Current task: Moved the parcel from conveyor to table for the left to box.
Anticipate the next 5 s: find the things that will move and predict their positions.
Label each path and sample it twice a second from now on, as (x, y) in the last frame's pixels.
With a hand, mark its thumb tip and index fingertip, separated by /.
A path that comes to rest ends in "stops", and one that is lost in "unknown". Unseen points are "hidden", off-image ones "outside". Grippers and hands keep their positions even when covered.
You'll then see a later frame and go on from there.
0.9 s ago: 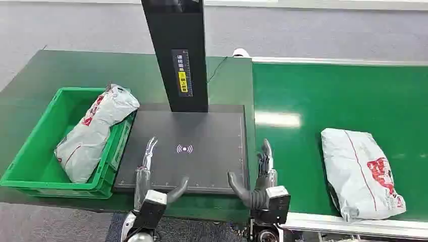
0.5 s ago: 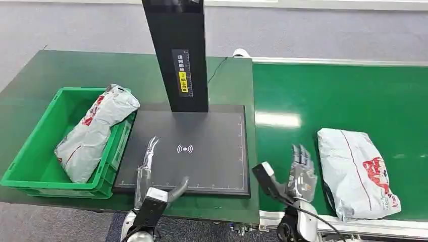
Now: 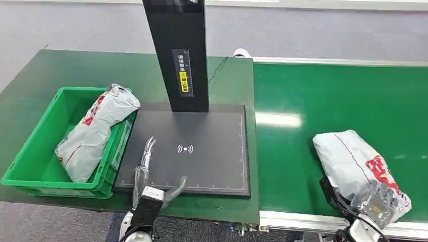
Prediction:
white parcel bag with red print: (359, 175) (360, 176) (351, 172) (333, 160) (301, 137) (249, 95) (200, 131) (194, 146) (197, 147) (204, 140) (208, 137)
left robot hand: (184, 178)/(154, 138) (185, 181)/(156, 141) (184, 182)/(155, 142) (184, 181)/(155, 142) (187, 179)/(158, 139) (192, 175)/(163, 135) (194, 173)/(165, 133) (197, 173)/(170, 134) (202, 174)/(184, 136) (215, 165)/(203, 135) (213, 155)/(203, 140)
right robot hand: (340, 192)/(372, 181) (352, 198)/(378, 194) (351, 192)/(373, 186) (342, 177)/(358, 166) (321, 148)/(329, 129) (273, 98)/(277, 70) (219, 122)/(225, 99) (215, 133)/(235, 106) (227, 136)/(257, 104) (233, 141)/(262, 108) (233, 145)/(262, 112)

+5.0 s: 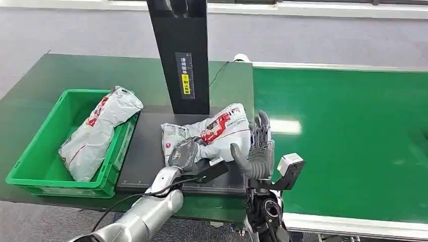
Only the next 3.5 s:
white parcel bag with red print: (208, 137) (187, 123) (105, 97) (55, 99) (73, 112) (83, 121) (81, 123) (81, 124)
white parcel bag with red print: hidden hidden hidden (426, 130) (424, 134) (422, 138) (420, 142) (419, 144)
left robot hand: (213, 155)/(203, 140) (176, 145)/(164, 132) (106, 137)/(78, 129) (53, 130)/(26, 123) (63, 129)/(21, 117) (61, 134)/(9, 132) (103, 159)/(63, 148) (153, 181)/(124, 146)
right robot hand: (233, 145)/(262, 112) (237, 151)/(267, 120) (242, 158)/(272, 128) (242, 159)/(271, 127) (241, 160)/(271, 129) (241, 161)/(272, 130) (241, 167)/(274, 135) (240, 172)/(275, 140)

